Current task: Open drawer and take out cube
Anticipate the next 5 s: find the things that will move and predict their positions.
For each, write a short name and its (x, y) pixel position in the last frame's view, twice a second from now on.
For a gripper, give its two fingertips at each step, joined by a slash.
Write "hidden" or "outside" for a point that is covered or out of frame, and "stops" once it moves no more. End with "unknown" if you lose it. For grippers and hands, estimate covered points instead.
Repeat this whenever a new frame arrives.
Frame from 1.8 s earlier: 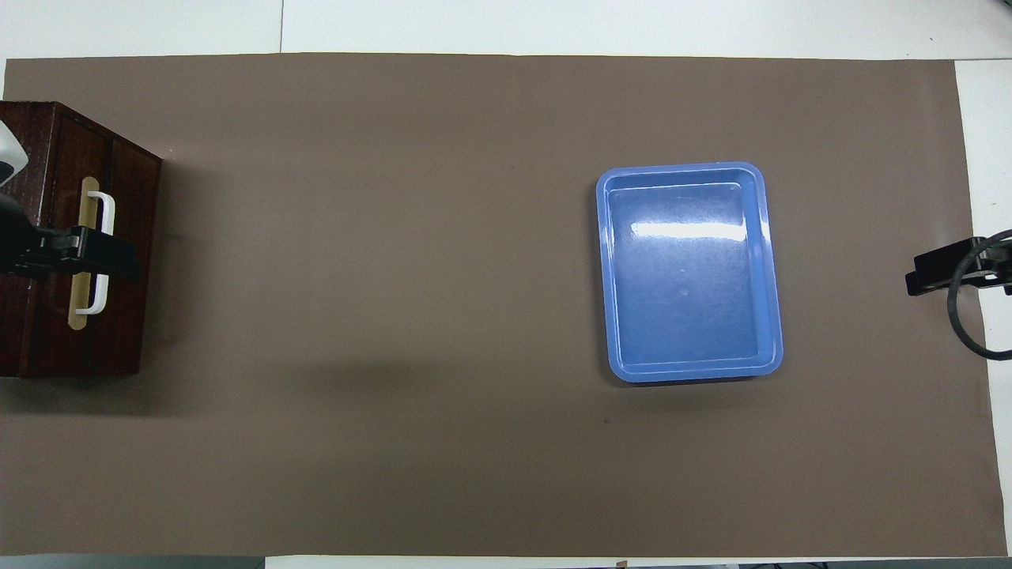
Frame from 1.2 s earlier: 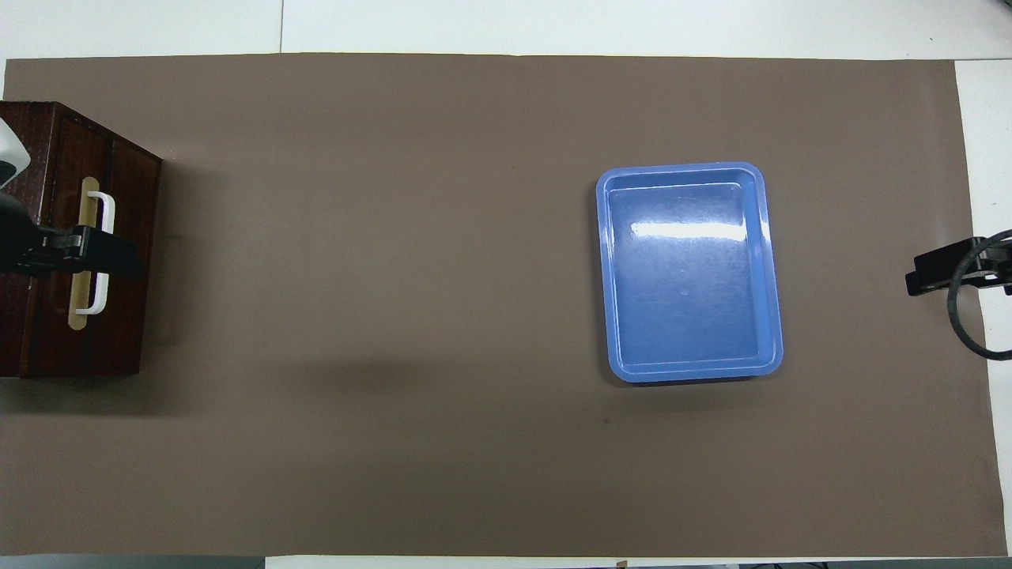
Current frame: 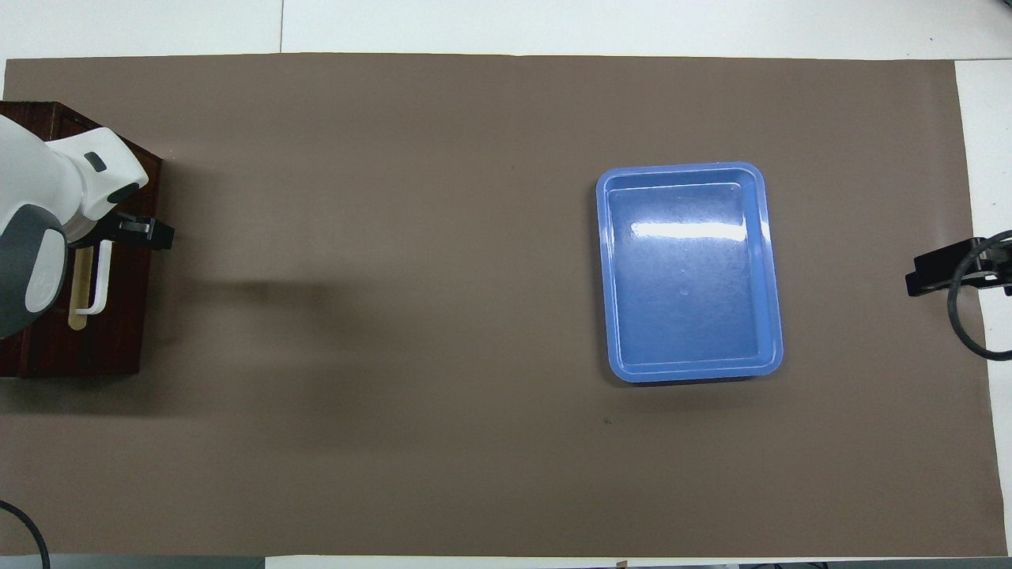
wooden drawer with white handle: (76, 245) (76, 245) (81, 245) (90, 245) (108, 245) stops
robot's left gripper: (161, 244)/(89, 233) (171, 249)/(101, 238) (180, 248)/(112, 236) (235, 248)/(169, 232) (257, 253)/(192, 235) (248, 232)/(174, 222) (180, 186)/(108, 221) (118, 176)/(75, 237) (99, 179)/(85, 246) (107, 201)/(95, 264) (114, 204)/(105, 265)
robot's right gripper: (1007, 287)/(916, 287) (1006, 290)/(915, 290) (1004, 291)/(913, 292) (1002, 291)/(911, 292) (1002, 291)/(911, 292) (1002, 291)/(911, 292) (1002, 291)/(911, 292) (1004, 291)/(913, 292) (1004, 291)/(913, 292) (1002, 293)/(912, 292) (913, 330)/(849, 289)

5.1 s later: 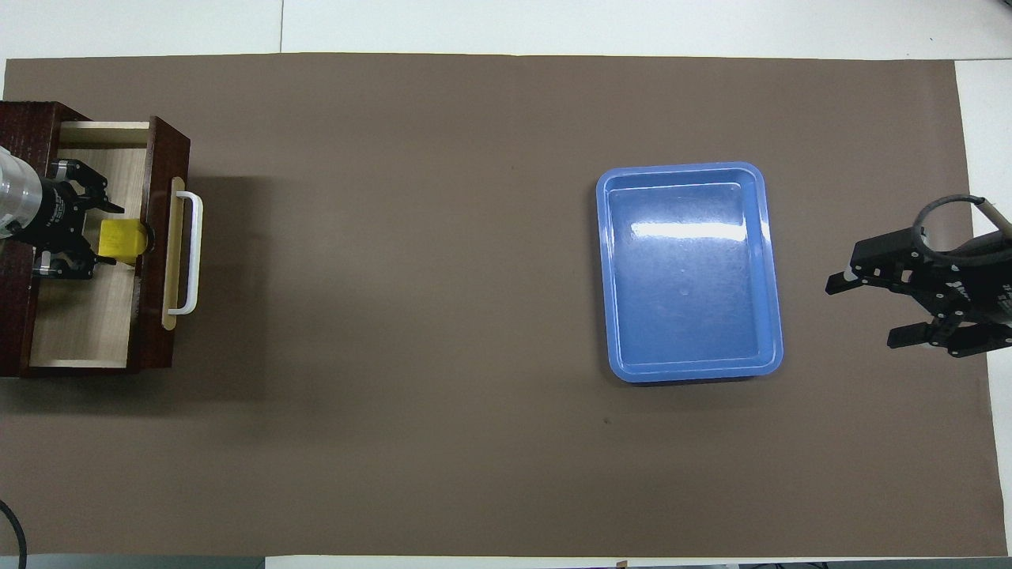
yellow cube: (122, 240) (119, 234) (178, 218) (279, 218) (346, 228) (363, 230) (369, 233) (377, 238) (381, 242) (384, 245) (386, 249)
robot's left gripper: (115, 210)/(107, 260) (111, 214)/(105, 251) (115, 191)/(108, 233) (268, 196)/(272, 239) (332, 212)/(341, 251) (340, 213)/(349, 252) (353, 220)/(360, 259) (354, 222)/(362, 260) (358, 227)/(365, 265) stops
robot's right gripper: (889, 335)/(831, 286) (793, 333)/(760, 261) (659, 308)/(639, 237) (544, 321)/(531, 252) (472, 327)/(466, 262) (435, 283)/(433, 219) (413, 270)/(408, 205) (404, 284)/(395, 219) (392, 289)/(383, 224) (398, 286)/(389, 225) (392, 271)/(387, 233)

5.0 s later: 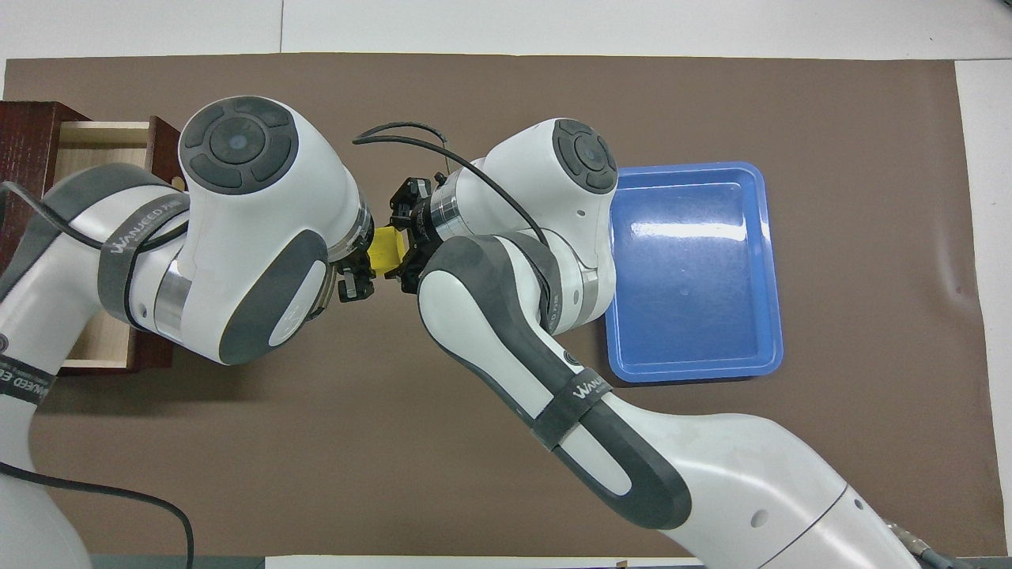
wooden drawer with white handle: (111, 245) (111, 245) (111, 245) (111, 245) (111, 245) (102, 245) (84, 245) stops
yellow cube: (386, 250) (386, 248) (392, 240) (513, 189) (633, 181) (681, 235) (659, 291) (645, 324) (642, 338) (642, 335) (640, 320)
robot's left gripper: (362, 233)/(367, 271) (361, 231)/(367, 269) (357, 214)/(362, 282) (294, 208)/(291, 274) (219, 199)/(204, 263) (176, 198)/(158, 259) (117, 192)/(94, 253) (97, 192)/(71, 252) (147, 169)/(119, 232) (150, 197)/(87, 250) (138, 261)/(53, 279)
robot's right gripper: (392, 271)/(387, 233) (392, 269)/(387, 231) (401, 258)/(396, 221) (506, 199)/(504, 162) (639, 195)/(634, 158) (691, 250)/(683, 215) (662, 307)/(656, 273) (641, 340)/(634, 308) (642, 349)/(635, 318) (643, 353)/(636, 319) (649, 335)/(643, 279)

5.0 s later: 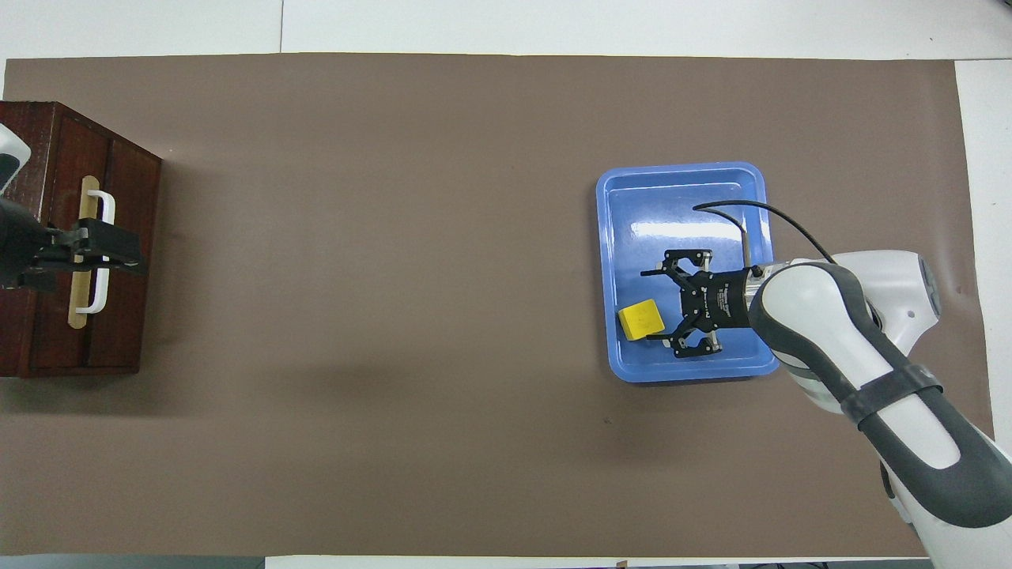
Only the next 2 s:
robot's left gripper: (139, 264)/(55, 281) (164, 271)/(82, 284) (173, 270)/(92, 280) (187, 270)/(109, 273) (190, 275)/(112, 272)
robot's right gripper: (649, 331)/(643, 274) (714, 281)/(686, 222) (899, 248)/(826, 226) outside/(932, 267) (1004, 264)/(912, 265)

